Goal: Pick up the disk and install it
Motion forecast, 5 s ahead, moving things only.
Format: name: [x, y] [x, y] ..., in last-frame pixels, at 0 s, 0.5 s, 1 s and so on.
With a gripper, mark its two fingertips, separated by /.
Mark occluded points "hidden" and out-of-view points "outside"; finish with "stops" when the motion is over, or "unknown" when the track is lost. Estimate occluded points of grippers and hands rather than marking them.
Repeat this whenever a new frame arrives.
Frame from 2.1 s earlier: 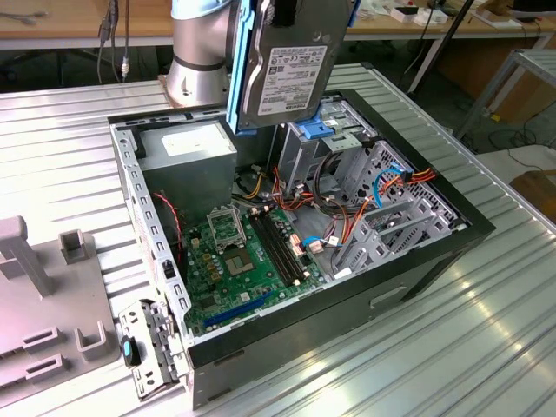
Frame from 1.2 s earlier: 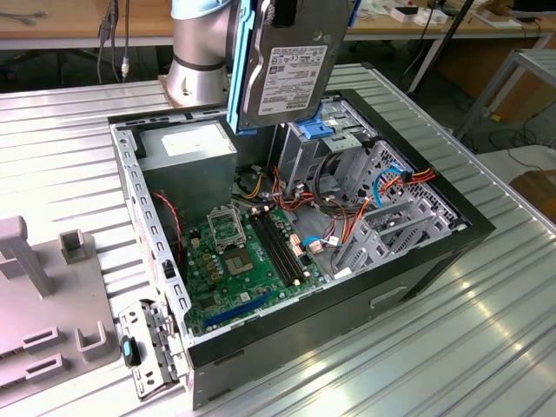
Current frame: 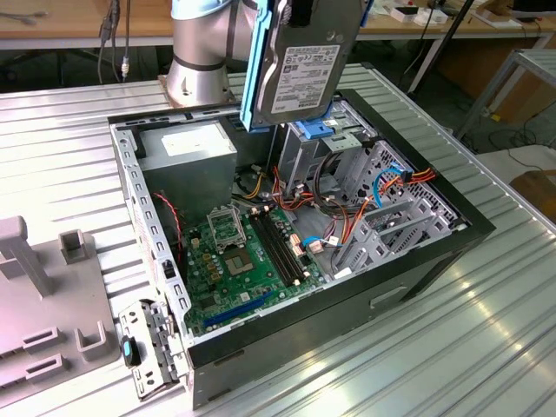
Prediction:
hard disk in blue caddy: [301, 52] [311, 52] [318, 52] [323, 51] [326, 51] [327, 51] [328, 52] [328, 52] [329, 52] stops
gripper: [283, 9]/[297, 24] [294, 10]/[308, 24] [299, 10]/[314, 25] [305, 10]/[320, 25] [309, 11]/[324, 25] [310, 11]/[325, 25] [311, 11]/[326, 25] [312, 11]/[327, 25] [313, 11]/[328, 25] [314, 12]/[329, 26] [316, 14]/[332, 29]

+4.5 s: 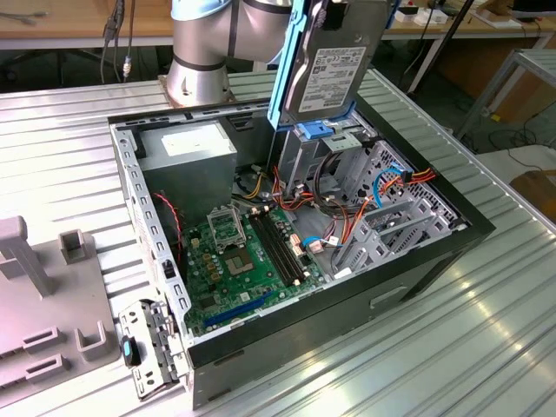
hard disk in blue caddy: [330, 53] [332, 55] [335, 58] [340, 62] [360, 74] [368, 75] [370, 75] [373, 75] [376, 75] [381, 76] [385, 78]
gripper: [314, 12]/[329, 26] [316, 14]/[332, 29] [319, 16]/[334, 31] [321, 18]/[337, 33] [339, 31]/[356, 47] [355, 33]/[373, 49] [358, 33]/[376, 49] [359, 33]/[377, 49] [364, 33]/[382, 49] [370, 34]/[387, 50] [373, 36]/[391, 52]

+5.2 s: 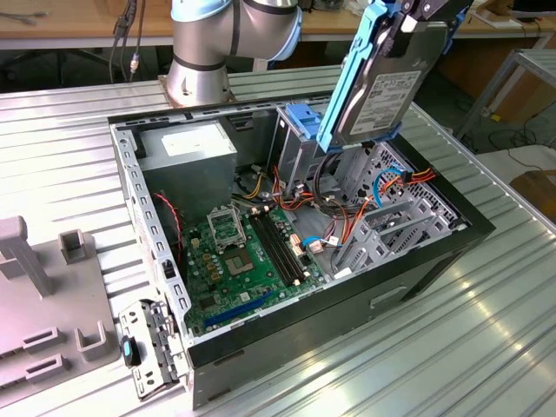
hard disk in blue caddy: [386, 78] [391, 81] [395, 84] [396, 85] [396, 85] [400, 90] [406, 95] [411, 101] [415, 105] [419, 108] [423, 112]
gripper: [374, 37]/[392, 52] [379, 39]/[397, 54] [384, 42]/[403, 58] [386, 43]/[404, 59] [386, 43]/[404, 59] [388, 44]/[406, 60] [393, 49]/[412, 65] [402, 59]/[422, 77] [410, 69]/[431, 88] [413, 72]/[433, 90] [414, 72]/[434, 91]

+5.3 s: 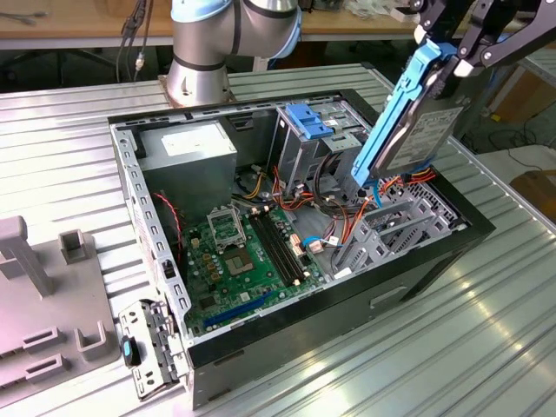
hard disk in blue caddy: [426, 115] [429, 122] [432, 128] [436, 135] [439, 142] [440, 149] [438, 155] [437, 162] [434, 167] [431, 172] [428, 175]
gripper: [418, 73]/[438, 91] [428, 77]/[448, 94] [431, 84]/[450, 102] [433, 90]/[452, 107] [435, 103]/[453, 120] [434, 115]/[452, 132] [433, 122]/[451, 139] [431, 129]/[448, 146] [429, 135]/[446, 152] [426, 140]/[443, 157] [424, 144]/[440, 160]

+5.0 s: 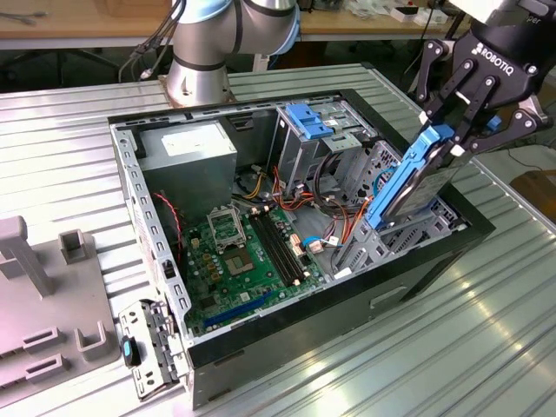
hard disk in blue caddy: [428, 175] [429, 175] [430, 174] [431, 172] [433, 170] [432, 172] [430, 174] [429, 177] [428, 180] [427, 182] [426, 186]
gripper: [424, 144]/[440, 160] [424, 145]/[440, 162] [426, 144]/[442, 160] [428, 141]/[445, 157] [430, 139]/[446, 156] [429, 141]/[445, 157] [428, 143]/[444, 160] [428, 147]/[444, 163] [427, 149]/[443, 166] [426, 153]/[441, 170] [425, 156]/[440, 173]

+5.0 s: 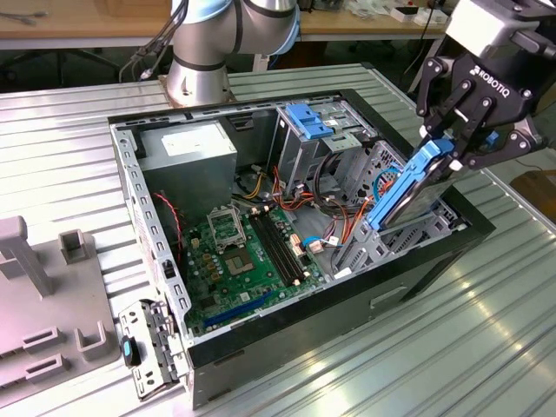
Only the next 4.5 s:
hard disk in blue caddy: [426, 186] [424, 188] [422, 191] [422, 192] [422, 192] [421, 193] [421, 193] [393, 223] [382, 235] [382, 235]

